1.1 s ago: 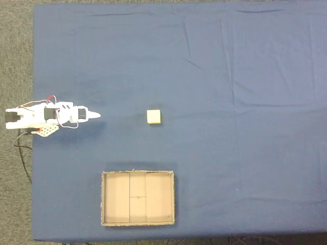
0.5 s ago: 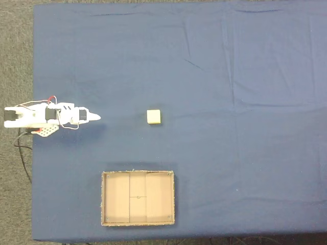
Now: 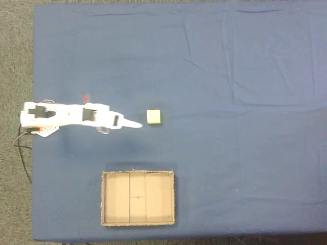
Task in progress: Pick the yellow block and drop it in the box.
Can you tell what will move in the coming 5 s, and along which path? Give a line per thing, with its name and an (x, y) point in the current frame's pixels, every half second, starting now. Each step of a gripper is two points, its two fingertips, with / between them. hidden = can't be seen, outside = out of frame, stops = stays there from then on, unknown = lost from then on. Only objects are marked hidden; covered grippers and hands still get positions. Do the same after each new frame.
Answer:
yellow block: (154, 117) (154, 117) (154, 117) (151, 129) (143, 162) (135, 195) (135, 208) (141, 209) (146, 210) stops
gripper: (127, 122)/(109, 121) (144, 118)/(126, 122) (148, 121)/(138, 123) (147, 120)/(138, 122) (125, 162)/(119, 161) (122, 218)/(115, 215) (127, 206)/(115, 202) (117, 157)/(116, 157) (101, 114)/(101, 114) stops

